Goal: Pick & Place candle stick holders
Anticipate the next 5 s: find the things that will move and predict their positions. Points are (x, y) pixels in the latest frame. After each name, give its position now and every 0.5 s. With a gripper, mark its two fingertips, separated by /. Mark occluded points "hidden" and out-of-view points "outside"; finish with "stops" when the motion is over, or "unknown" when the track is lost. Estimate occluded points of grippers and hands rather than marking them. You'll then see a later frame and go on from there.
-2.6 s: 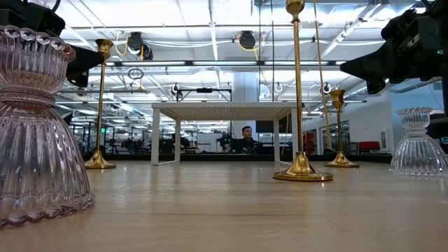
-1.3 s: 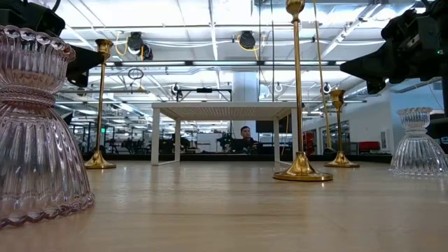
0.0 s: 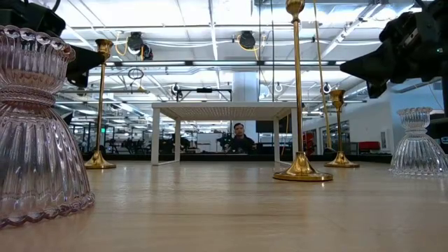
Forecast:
tall brass candlestick holder: (102, 104) (102, 104) (102, 104) (102, 104) (102, 104) (102, 104) (110, 88) (126, 50) (169, 28) (187, 50) (188, 63)
robot's left gripper: (103, 59)/(102, 58) (102, 58)/(100, 57) (104, 44)/(95, 34) (98, 28)/(87, 18) (93, 81)/(89, 74) (110, 104)/(109, 102) (112, 103)/(112, 103) (134, 52)/(134, 51) (177, 24)/(178, 23) (195, 53)/(195, 53) (192, 74)/(192, 74)
robot's right gripper: (345, 86)/(345, 86) (344, 61)/(344, 61) (346, 48)/(345, 50) (348, 46)/(343, 52) (348, 47)/(343, 54) (347, 50)/(342, 57) (346, 54)/(341, 60) stops

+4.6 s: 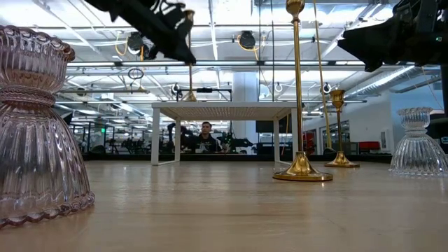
tall brass candlestick holder: (190, 57) (188, 64) (188, 66) stops
tall brass candlestick holder: (300, 90) (300, 90) (300, 90) (300, 90) (300, 90) (300, 90) (300, 90) (299, 89) (297, 88) (282, 80) (257, 69)
robot's left gripper: (194, 63)/(195, 62) (191, 75)/(192, 74) (191, 75)/(192, 75) (189, 76)/(194, 75) (176, 67)/(179, 65) (201, 48)/(196, 41) (250, 45)/(246, 34) (296, 80)/(297, 72) (301, 89)/(303, 87) (291, 43)/(292, 43) outside
robot's right gripper: (346, 54)/(341, 60) (346, 54)/(341, 60) (346, 54)/(341, 60) (346, 55)/(341, 61) (346, 58)/(341, 64) (346, 71)/(340, 78) (345, 84)/(339, 90) stops

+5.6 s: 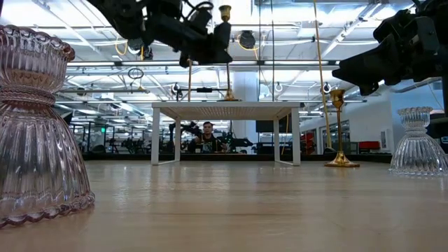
tall brass candlestick holder: (227, 55) (222, 61) (221, 64) stops
clear ribbed glass candle holder: (419, 142) (419, 142) (419, 142) (419, 142) (419, 142) (419, 142) (417, 142) (411, 142) (396, 143) stops
robot's left gripper: (230, 59)/(231, 59) (224, 68)/(225, 68) (224, 72)/(226, 71) (222, 73)/(224, 73) (221, 73)/(228, 71) (202, 59)/(208, 58) (172, 43)/(176, 40) (161, 38)/(163, 35) (156, 46)/(159, 44) stops
robot's right gripper: (345, 86)/(338, 92) (345, 86)/(338, 92) (345, 86)/(338, 92) (345, 86)/(338, 92) (346, 90)/(339, 97) (357, 121)/(350, 126) (340, 122)/(340, 125) (342, 125)/(344, 125) (337, 107)/(340, 110) (342, 114)/(347, 117) (344, 114)/(351, 116)

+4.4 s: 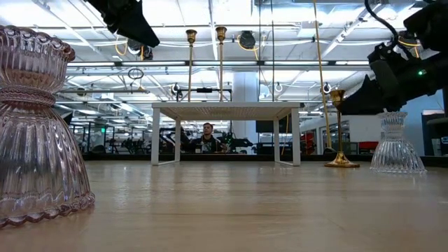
short brass candlestick holder: (340, 129) (340, 129) (340, 129) (339, 125) (330, 103) (320, 59) (292, 46) (258, 77) stops
robot's left gripper: (156, 46)/(159, 44) (157, 46)/(159, 44) (162, 39)/(165, 37) (162, 40)/(165, 37) (162, 40)/(164, 38) (161, 41)/(164, 39) (163, 39)/(165, 37) (162, 39)/(165, 37) (162, 40)/(164, 38) (160, 40)/(161, 37) (140, 45)/(136, 41)
robot's right gripper: (340, 110)/(344, 113) (344, 113)/(351, 116) (339, 118)/(344, 119) (338, 121)/(340, 121) (332, 107)/(332, 107) (332, 59)/(333, 59) (287, 38)/(287, 38) (259, 76)/(260, 76) (256, 81)/(259, 81) (263, 74)/(269, 76) (292, 77)/(295, 79)

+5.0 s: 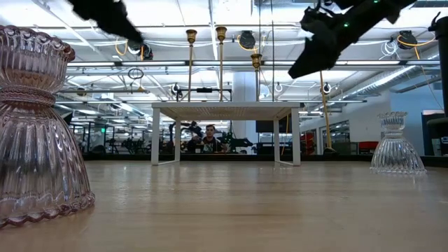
pink ribbed glass candle holder: (27, 127) (27, 127) (27, 127) (27, 127) (28, 126) (31, 125) (41, 126) (102, 130) (151, 134) (171, 135) (174, 135)
robot's left gripper: (143, 42)/(139, 37) (107, 40)/(86, 25) (100, 70)/(79, 53) (59, 118)/(9, 101) (66, 126)/(15, 102) (64, 112)/outside (100, 81)/outside (144, 99)/(77, 79) (181, 107)/(145, 94) (196, 107)/(156, 89) (217, 126)/(183, 113)
robot's right gripper: (290, 76)/(293, 78) (292, 79)/(293, 83) (294, 66)/(294, 71) (298, 69)/(298, 74) stops

